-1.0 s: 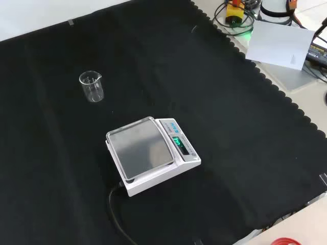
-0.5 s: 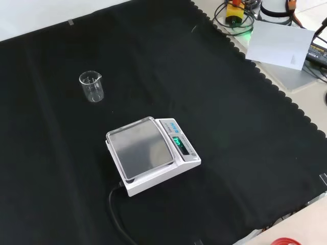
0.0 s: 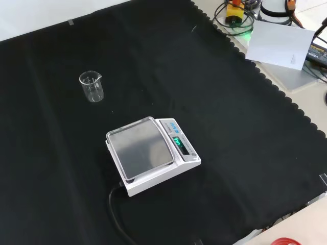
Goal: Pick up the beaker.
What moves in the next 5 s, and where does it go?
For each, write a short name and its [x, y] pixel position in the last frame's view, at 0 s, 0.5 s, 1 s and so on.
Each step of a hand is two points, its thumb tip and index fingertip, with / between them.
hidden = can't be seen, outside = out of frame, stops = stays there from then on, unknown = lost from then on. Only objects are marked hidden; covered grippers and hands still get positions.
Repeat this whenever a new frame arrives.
clear glass beaker: [92, 87] [92, 87] [92, 87] [92, 87] [92, 87] [92, 87] [93, 87] [95, 87] [98, 87] [99, 87] [96, 82]
white robot hand: outside outside [142, 14]/[105, 0] [123, 15]/[84, 0] [103, 30]/[61, 11] [100, 54]/[56, 38] [107, 75]/[64, 66] [108, 82]/[72, 76] [109, 90]/[80, 86] [110, 95]/[86, 90] [107, 90]/[84, 83]

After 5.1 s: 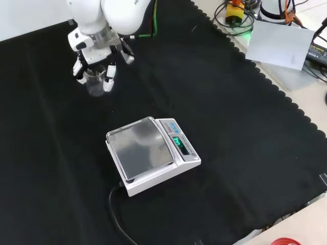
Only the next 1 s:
clear glass beaker: [96, 81] [90, 64] [102, 70]
white robot hand: [107, 89]/[83, 82] [103, 74]/[77, 65] [116, 79]/[89, 73]

